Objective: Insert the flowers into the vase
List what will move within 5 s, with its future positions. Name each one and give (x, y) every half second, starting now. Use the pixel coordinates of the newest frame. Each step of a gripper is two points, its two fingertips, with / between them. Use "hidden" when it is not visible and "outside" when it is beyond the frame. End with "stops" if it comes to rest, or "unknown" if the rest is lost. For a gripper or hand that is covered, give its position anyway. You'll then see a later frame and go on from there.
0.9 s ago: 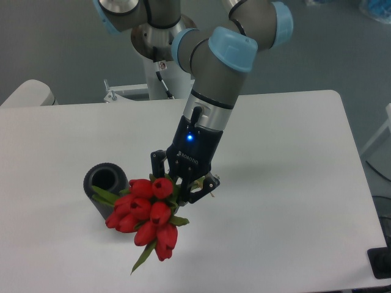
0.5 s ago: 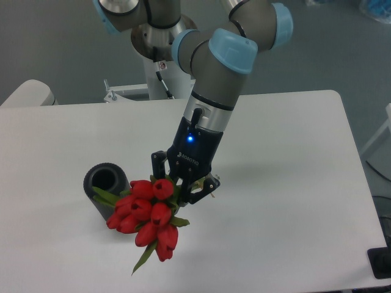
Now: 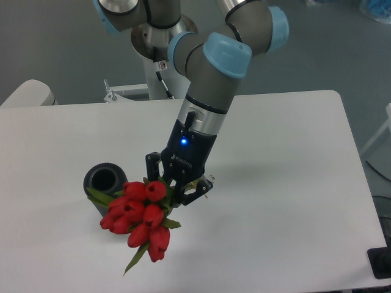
red tulip bouquet: (145, 214) (116, 221) (78, 216) (61, 188) (52, 158) (42, 158) (36, 156) (44, 155) (50, 157) (54, 162) (59, 167)
gripper: (167, 216)/(157, 210) (146, 223)/(136, 217) (104, 223)/(97, 217) (83, 203)/(75, 195) (67, 172)/(60, 163) (57, 173)/(50, 164) (44, 175)/(39, 166) (50, 174)/(45, 165) (59, 175)/(54, 166) (61, 176)/(56, 167) (68, 182)/(64, 174)

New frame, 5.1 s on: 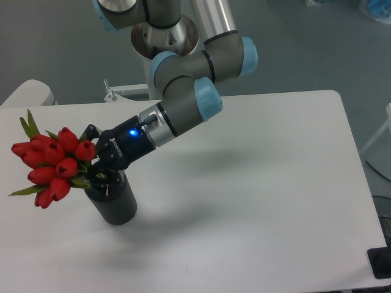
red tulip bouquet: (60, 167) (64, 170) (70, 176) (79, 180) (95, 184) stops
gripper: (68, 182)/(64, 174) (72, 183)/(68, 175) (77, 189)/(73, 180) (85, 193)/(80, 182) (100, 199)/(88, 176) (113, 202)/(93, 167) (122, 197)/(102, 164) (156, 194)/(131, 164) (243, 184)/(209, 161) (311, 167)/(271, 153) (333, 162)/(293, 151)

